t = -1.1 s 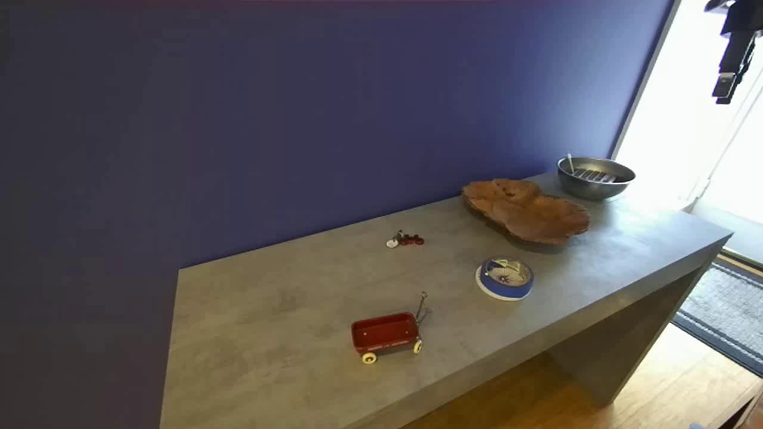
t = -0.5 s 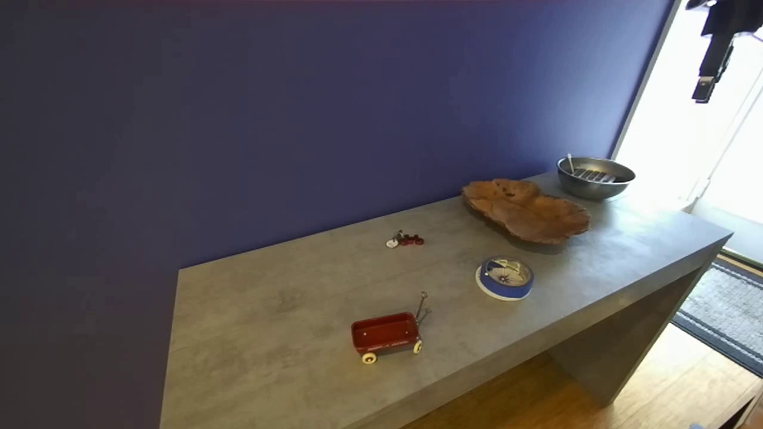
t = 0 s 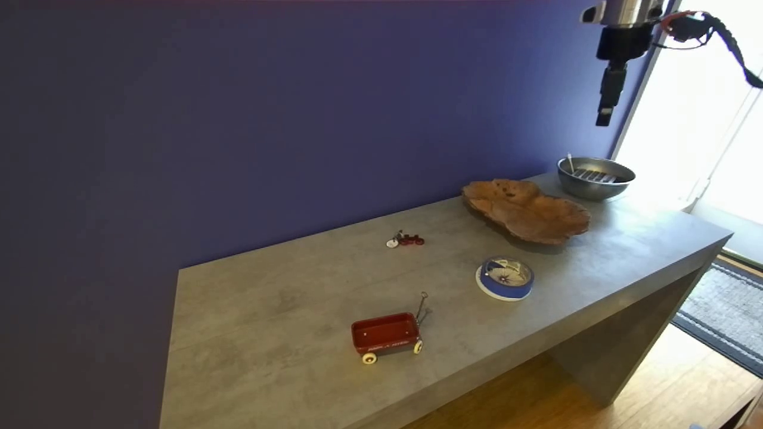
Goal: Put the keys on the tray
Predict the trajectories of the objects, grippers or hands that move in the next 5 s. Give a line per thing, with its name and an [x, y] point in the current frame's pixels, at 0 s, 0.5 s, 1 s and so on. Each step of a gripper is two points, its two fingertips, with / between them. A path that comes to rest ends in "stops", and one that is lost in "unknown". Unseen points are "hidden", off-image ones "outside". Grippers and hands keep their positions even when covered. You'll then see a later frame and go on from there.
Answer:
keys with red keychain: [405, 240] [405, 240] [405, 240] [405, 240] [405, 240] [405, 240] [405, 240] [405, 240] [405, 240] [405, 240] [422, 230]
gripper: [605, 110]/[603, 123] [591, 117]/[590, 132] [545, 141]/[538, 153] [482, 181]/[477, 195] [470, 181]/[458, 194] [448, 207]/[432, 221] [435, 217]/[418, 232] [420, 212]/[401, 223] [410, 222]/[396, 231] [403, 234]/[399, 237] [397, 230]/[396, 231]

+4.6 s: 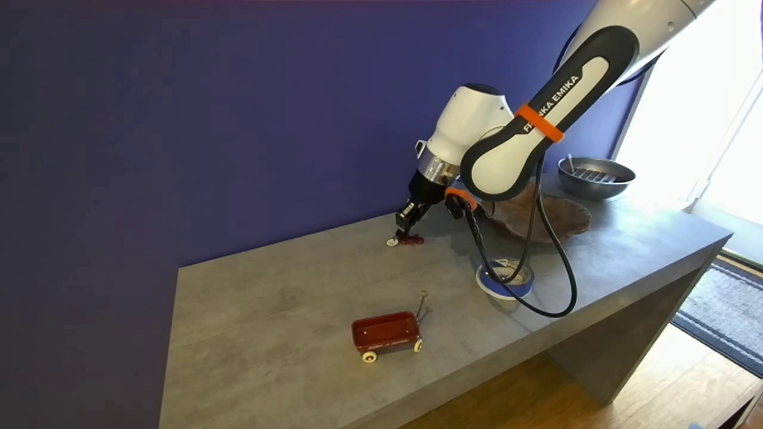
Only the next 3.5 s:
keys with red keychain: [405, 240] [427, 227] [448, 215] [474, 201] [507, 184] [539, 168] [538, 156] [539, 158]
gripper: [401, 235]/[399, 236] [397, 225]/[396, 225] [426, 201]/[425, 201] [470, 192]/[469, 192] [503, 168]/[502, 168] [543, 153]/[542, 153] [543, 142]/[542, 142] [543, 144]/[542, 144]

